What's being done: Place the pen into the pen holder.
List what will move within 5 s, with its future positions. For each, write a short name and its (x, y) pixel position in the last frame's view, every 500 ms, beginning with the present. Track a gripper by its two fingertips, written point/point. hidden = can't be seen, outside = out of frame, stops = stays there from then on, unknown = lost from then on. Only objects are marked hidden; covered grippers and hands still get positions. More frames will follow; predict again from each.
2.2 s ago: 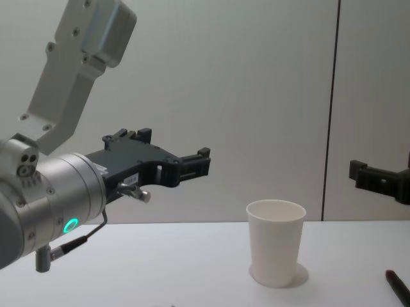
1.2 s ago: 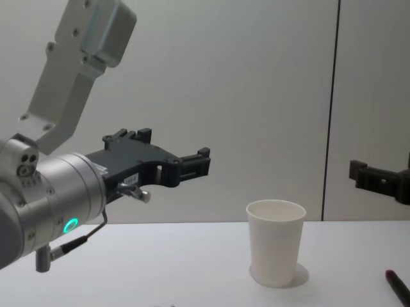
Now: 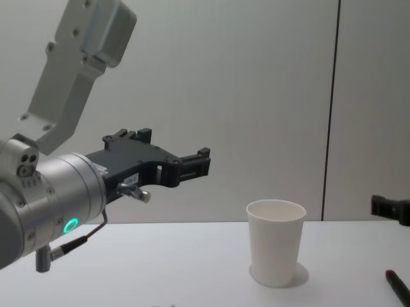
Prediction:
black marker with red ends: (406, 298) (406, 298) (406, 298) (406, 298) (405, 298) (402, 298) (395, 299) (386, 282) (375, 243) (353, 189) (323, 136)
right gripper: (375, 204)/(409, 197) (389, 234)/(409, 228) (394, 257)/(409, 251) (384, 268)/(409, 261) (377, 278)/(408, 271) (376, 287)/(402, 284) (377, 293)/(391, 290) (372, 276)/(384, 273) (358, 232)/(370, 228) (338, 176)/(349, 172) (309, 123)/(321, 117)

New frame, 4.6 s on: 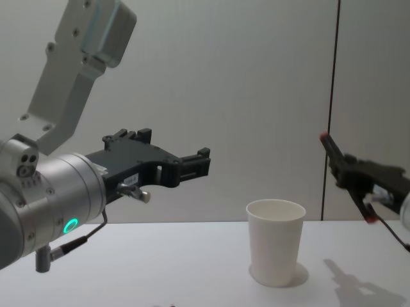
black marker with red ends: (348, 178) (316, 125) (287, 116) (272, 124) (271, 134) (273, 147) (279, 201) (282, 240) stops
right gripper: (333, 165)/(345, 160) (303, 113)/(315, 106) (274, 103)/(286, 97) (259, 111)/(272, 106) (259, 121)/(271, 115) (259, 121)/(276, 117) (256, 118)/(286, 112) (251, 116)/(295, 107) (251, 107)/(295, 99) (254, 94)/(299, 88) (258, 79)/(302, 75)

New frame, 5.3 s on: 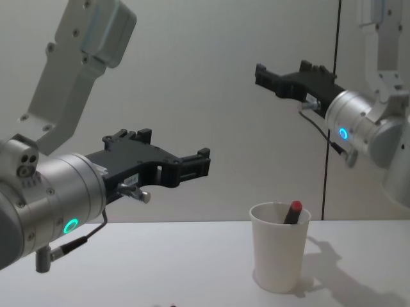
left gripper: (146, 133)/(205, 153) (146, 133)/(205, 153) (146, 133)/(205, 153) (146, 133)/(205, 153) (146, 133)/(205, 153) (146, 133)/(205, 153) (145, 145)/(205, 163) (143, 175)/(205, 188) (141, 206)/(204, 213) (141, 242)/(203, 250) (141, 281)/(201, 291)
right gripper: (259, 70)/(305, 66) (272, 56)/(320, 56) (307, 63)/(359, 66) (341, 86)/(396, 89) (363, 118)/(409, 118) (376, 145)/(409, 142) (379, 159)/(409, 154) (380, 162)/(409, 157) (380, 165)/(409, 159) stops

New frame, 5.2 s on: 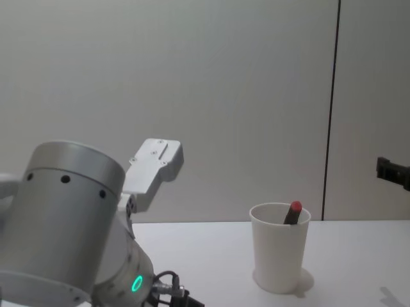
black click pen with silver tip: hidden hidden hidden hidden hidden (151, 279) (155, 246) (162, 191) (169, 136) (187, 104) (209, 77)
left gripper: (141, 296)/(201, 306) outside outside outside outside (168, 260)/(177, 265) (169, 229)/(178, 233) (170, 177)/(179, 181) (171, 126)/(180, 129) (185, 95)/(195, 99) (202, 69)/(213, 74)

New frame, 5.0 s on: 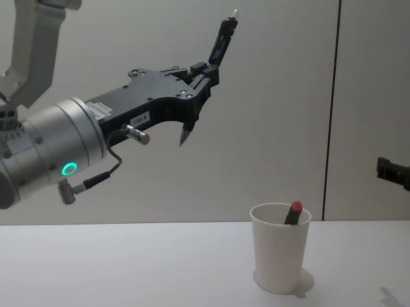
black click pen with silver tip: (209, 77) (231, 90) (247, 101) (252, 108) stops
left gripper: (202, 69)/(213, 74) (224, 83)/(234, 90) (241, 95)/(249, 104) (246, 101)/(254, 110) (248, 103)/(256, 112) stops
right gripper: (381, 166)/(409, 160) (377, 163)/(409, 157) (367, 154)/(408, 149) (347, 133)/(396, 129) (330, 111)/(372, 106) (324, 90)/(355, 84) (331, 71)/(345, 64) (338, 65)/(329, 58) (331, 63)/(327, 56) (309, 64)/(315, 58) (289, 66)/(303, 61)

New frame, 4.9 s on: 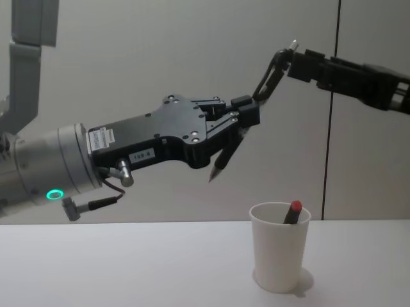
black click pen with silver tip: (253, 111) (253, 111) (248, 109) (243, 108) (242, 105) (250, 102) (263, 100) (288, 97) (308, 99) (326, 107) (337, 113)
left gripper: (248, 104)/(256, 113) (248, 104)/(256, 113) (247, 103)/(257, 114) (246, 102)/(259, 115) (242, 96)/(268, 122) (240, 93)/(271, 127) stops
right gripper: (291, 65)/(306, 60) (280, 67)/(289, 63) (274, 69)/(282, 64) (269, 71)/(276, 65) (268, 69)/(274, 63) (275, 67)/(282, 61) (288, 65)/(294, 59) (312, 64)/(318, 59) (326, 69)/(332, 63) (338, 80)/(345, 75) (345, 89)/(352, 84)

